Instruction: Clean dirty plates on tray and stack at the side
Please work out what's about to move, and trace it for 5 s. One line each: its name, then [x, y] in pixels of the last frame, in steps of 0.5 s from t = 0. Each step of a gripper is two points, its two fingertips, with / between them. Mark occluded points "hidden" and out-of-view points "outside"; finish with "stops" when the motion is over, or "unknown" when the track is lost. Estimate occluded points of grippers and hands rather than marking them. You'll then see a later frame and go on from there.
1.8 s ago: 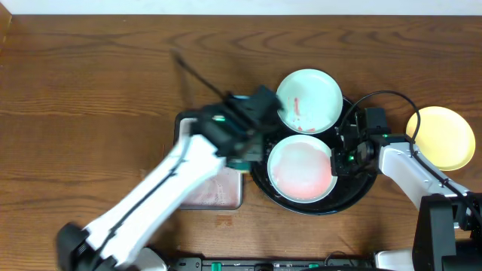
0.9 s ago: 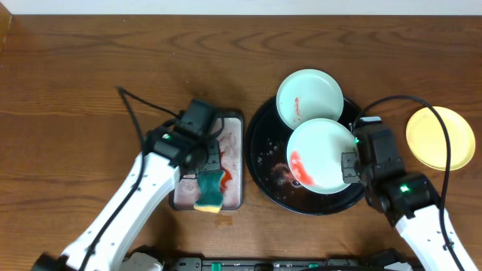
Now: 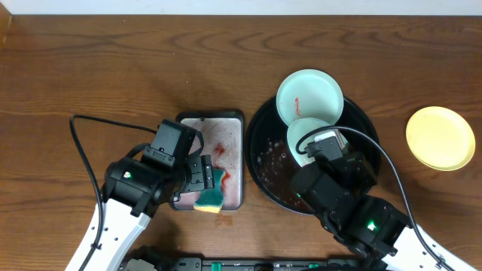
light green plate: [317, 147] [316, 146] [316, 145] [318, 145] [319, 145] [319, 145] [319, 145] [320, 143] [354, 131] [415, 136] [443, 137]
robot's right gripper: [348, 146]/[348, 146] [345, 141]/[345, 141] [339, 142]/[339, 142] [340, 141]/[340, 141] [340, 141]/[340, 141] [340, 141]/[340, 141] [340, 141]/[340, 141] [345, 139]/[345, 139] [399, 135]/[399, 135] [470, 163]/[470, 163] [427, 110]/[439, 120]

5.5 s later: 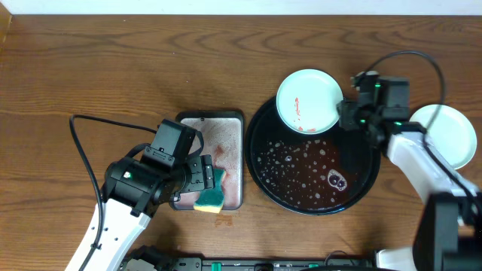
light green plate: [310, 101] [311, 102] [316, 123] [307, 155] stops
green and yellow sponge: [211, 190] [211, 190] [211, 190] [211, 190] [211, 190] [210, 191] [209, 192] [212, 189] [212, 186] [214, 175] [217, 181]
robot's left gripper: [179, 175]/[212, 171] [179, 175]/[212, 171] [179, 175]/[212, 171] [179, 175]/[212, 171] [179, 175]/[212, 171] [186, 178]/[216, 175] [211, 191]/[212, 191] [201, 175]/[221, 175] [212, 189]/[214, 189] [204, 173]/[220, 173] [216, 181]/[220, 181]
robot's right gripper: [339, 106]/[357, 104] [342, 102]/[342, 102] [350, 120]/[350, 120] [333, 160]/[345, 164] [336, 132]/[349, 132] [338, 141]/[351, 140] stops

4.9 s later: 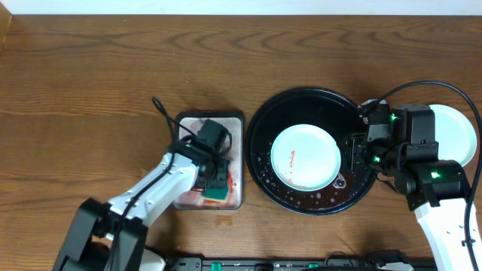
light green plate: [306, 157] [306, 157] [306, 157] [306, 157] [306, 157] [305, 158] [301, 160] [297, 163] [292, 160] stops
green and yellow sponge: [217, 181] [216, 180] [215, 178] [218, 175] [232, 159] [270, 139] [280, 151] [291, 164] [280, 159] [296, 157] [297, 167]
robot's left gripper: [210, 180]/[223, 181] [209, 177]/[220, 177] [206, 183]/[220, 182] [216, 181]/[218, 181] [227, 149]/[229, 149] [272, 143]/[274, 143] [292, 157]/[294, 157] [287, 170]/[289, 170] [267, 162]/[270, 162] [300, 163]/[303, 163] [289, 175]/[291, 175]
robot's right gripper: [338, 142]/[349, 141] [338, 142]/[349, 141] [338, 142]/[349, 141] [337, 143]/[347, 143] [335, 148]/[344, 148] [335, 159]/[342, 159] [328, 161]/[328, 161] [328, 160]/[328, 160] [323, 160]/[323, 160] stops

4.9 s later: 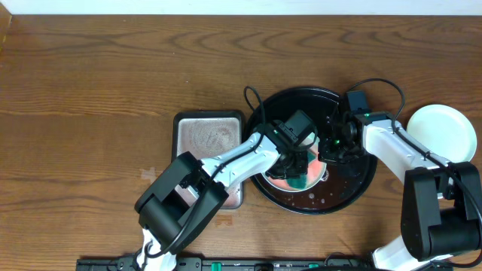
light green plate: [292, 159] [290, 154] [288, 150] [289, 151] [291, 154] [291, 154] [297, 151] [310, 149] [314, 145] stops
green and yellow sponge: [299, 169] [291, 159] [283, 150] [280, 152] [271, 156] [239, 149] [209, 154] [202, 178] stops
robot's left gripper: [295, 176]/[298, 176] [260, 159]/[262, 159] [272, 149]/[274, 149] [295, 161]/[298, 161] [261, 157]/[264, 157] [253, 145]/[255, 145] [202, 158]/[204, 158] [191, 166]/[214, 163] [176, 167]/[209, 162] stops
robot's right gripper: [324, 158]/[324, 158] [320, 159]/[320, 159] [320, 158]/[320, 158] [323, 157]/[323, 157] [321, 158]/[321, 158] [322, 158]/[322, 158] [334, 147]/[334, 147] [342, 141]/[342, 141] [345, 140]/[345, 140] [339, 140]/[339, 140] [337, 141]/[337, 141]

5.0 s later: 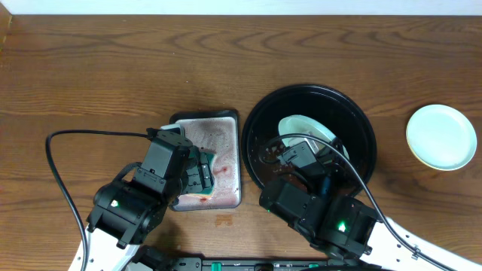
light green plate: [314, 143] [314, 143] [316, 142] [317, 142] [317, 142] [317, 142] [317, 142] [315, 142] [320, 141] [337, 133] [384, 128]
robot's right gripper: [337, 141]/[337, 141] [335, 141]/[335, 141] [337, 140]/[337, 140] [338, 139]/[338, 139] [338, 139]/[338, 139] [338, 139]/[338, 139] [338, 139]/[338, 139] [335, 140]/[335, 140] [335, 141]/[335, 141] [351, 140]/[351, 140] [427, 130]/[427, 130]

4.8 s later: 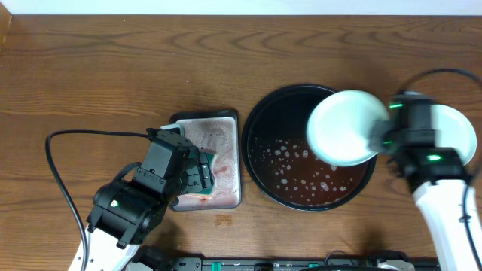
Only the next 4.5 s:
light green plate: [347, 128] [439, 127] [442, 133] stops
robot's right gripper: [386, 130]/[386, 130] [470, 153]/[470, 153] [470, 136]/[480, 153] [367, 127]/[383, 131] [348, 138]/[365, 139] [338, 135]/[365, 129] [336, 156]/[370, 140] [335, 152]/[375, 130] [337, 170]/[378, 156] [336, 162]/[376, 150]

